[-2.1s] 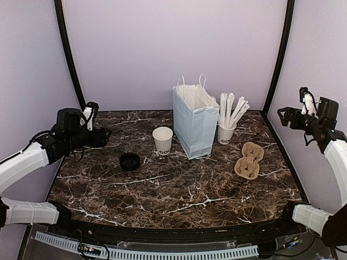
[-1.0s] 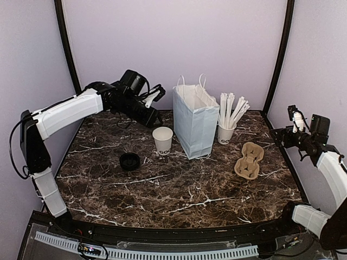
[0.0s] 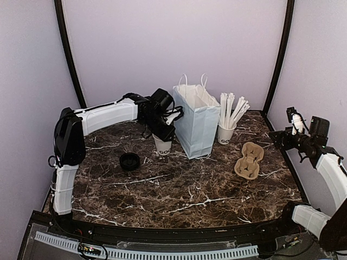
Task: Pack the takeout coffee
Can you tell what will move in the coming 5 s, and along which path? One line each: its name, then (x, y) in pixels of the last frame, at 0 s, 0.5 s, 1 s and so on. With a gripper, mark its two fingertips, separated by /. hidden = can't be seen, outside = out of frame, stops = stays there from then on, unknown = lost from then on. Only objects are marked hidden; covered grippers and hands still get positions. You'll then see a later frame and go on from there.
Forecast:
white paper coffee cup: (163, 141) (161, 142) (162, 151) (166, 165) (166, 180) (165, 182) (166, 184) (169, 187) (173, 187) stops
robot's left gripper: (169, 138)/(173, 140) (170, 137)/(171, 138) (165, 140)/(166, 140) (173, 168)/(173, 169) (176, 177)/(176, 178) (174, 179)/(175, 180) (174, 180)/(175, 181) (173, 180)/(175, 183) (170, 168)/(177, 174) (132, 148)/(143, 154) (127, 159)/(136, 164)

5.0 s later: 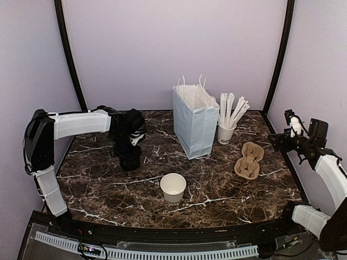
black plastic cup lid: (130, 160) (130, 160) (130, 160) (130, 160) (130, 160) (130, 160) (130, 160) (129, 160) (129, 154) (131, 143) (160, 109)
robot's left gripper: (126, 159)/(136, 164) (131, 160)/(139, 164) (132, 162)/(138, 166) (133, 163)/(138, 165) (134, 163)/(137, 165) (133, 149)/(138, 151) (131, 158)/(139, 163) (133, 161)/(138, 164) (135, 162)/(136, 163) (139, 145)/(140, 146) (162, 110)/(163, 110)
robot's right gripper: (269, 136)/(285, 131) (268, 137)/(284, 132) (268, 138)/(284, 132) (268, 138)/(284, 132) (268, 138)/(284, 132) (268, 138)/(284, 132) (268, 138)/(283, 132) (268, 138)/(283, 133) (268, 139)/(283, 133) (270, 134)/(284, 129) (243, 110)/(250, 103)

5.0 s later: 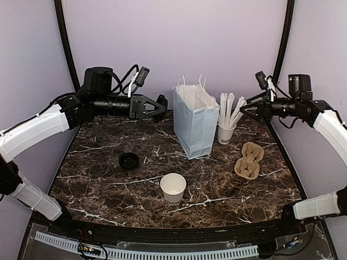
black plastic cup lid: (160, 108) (167, 106) (170, 104) (172, 104) (172, 105) (172, 106) (172, 107) (172, 106) (172, 107) (171, 107) (172, 123)
robot's left gripper: (163, 109)/(164, 109) (169, 100)/(168, 100) (168, 103)/(167, 102) (170, 102)/(169, 102) (170, 102)/(169, 101) (170, 103)/(169, 103) (170, 104)/(168, 104) (170, 104)/(168, 103) (169, 104)/(168, 103) (169, 104)/(167, 103) (157, 116)/(154, 112)
robot's right gripper: (240, 109)/(247, 102) (192, 110)/(197, 98) (177, 105)/(183, 94) (167, 111)/(175, 95) (170, 112)/(177, 96) (170, 113)/(177, 98) (173, 114)/(179, 99) (173, 111)/(179, 99) (172, 111)/(179, 98) (170, 111)/(177, 100) (174, 121)/(180, 107)

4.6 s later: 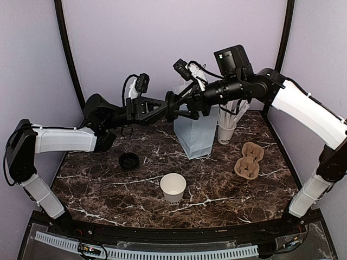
black plastic cup lid: (171, 107) (173, 130) (174, 152) (176, 173) (178, 178) (179, 181) stops
robot's left gripper: (170, 107)/(166, 105) (149, 121)/(149, 118) (133, 175)/(139, 173) (152, 190)/(158, 189) (161, 192)/(167, 191) (162, 192)/(167, 190) (160, 192)/(166, 191) (160, 192)/(166, 190) (160, 192)/(166, 190) (154, 179)/(160, 179) (154, 169)/(159, 167)
robot's right gripper: (170, 111)/(177, 99) (177, 129)/(181, 114) (181, 161)/(178, 144) (180, 182)/(173, 165) (180, 185)/(174, 168) (182, 187)/(175, 170) (184, 188)/(175, 171) (184, 188)/(175, 171) (183, 190)/(171, 167) (197, 171)/(188, 145) (226, 147)/(224, 132)

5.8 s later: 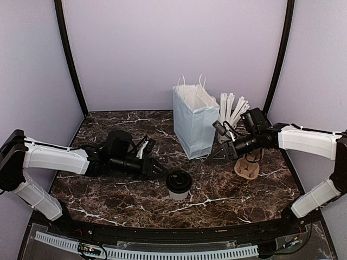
white paper coffee cup: (179, 187) (179, 187) (179, 187) (178, 188) (178, 188) (179, 187) (179, 188) (178, 188) (177, 188) (169, 193) (166, 194)
black plastic cup lid: (179, 181) (179, 181) (179, 181) (178, 182) (178, 182) (179, 182) (179, 183) (178, 183) (177, 184) (169, 189) (166, 190)
robot's left gripper: (163, 175)/(168, 173) (162, 178)/(166, 176) (162, 178)/(166, 176) (164, 179)/(168, 178) (165, 182)/(167, 181) (166, 181)/(168, 180) (159, 175)/(163, 174) (169, 161)/(176, 161) (174, 171)/(180, 171) (160, 179)/(165, 179) (161, 174)/(168, 174)
robot's right gripper: (208, 159)/(211, 158) (194, 177)/(197, 176) (190, 176)/(193, 175) (190, 178)/(192, 178) (189, 178)/(191, 179) (189, 177)/(191, 176) (191, 174)/(194, 170) (195, 181)/(198, 170) (194, 186)/(198, 172) (186, 175)/(192, 162) (194, 185)/(196, 171)

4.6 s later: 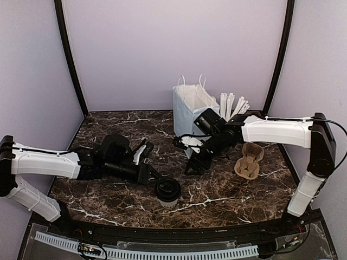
white paper coffee cup: (168, 193) (166, 194) (165, 194) (161, 193) stops
black plastic cup lid: (168, 190) (165, 190) (164, 189) (161, 188) (160, 188) (160, 188) (159, 188) stops
robot's left gripper: (159, 179)/(163, 179) (162, 174)/(169, 174) (160, 177)/(167, 178) (154, 178)/(160, 178) (144, 173)/(150, 172) (141, 185)/(146, 183) (144, 183)/(148, 181) stops
robot's right gripper: (186, 174)/(191, 161) (194, 189)/(195, 174) (177, 198)/(179, 175) (178, 176)/(187, 156) (181, 183)/(187, 168) (178, 196)/(181, 194) (173, 193)/(175, 192) (171, 193)/(173, 192) stops

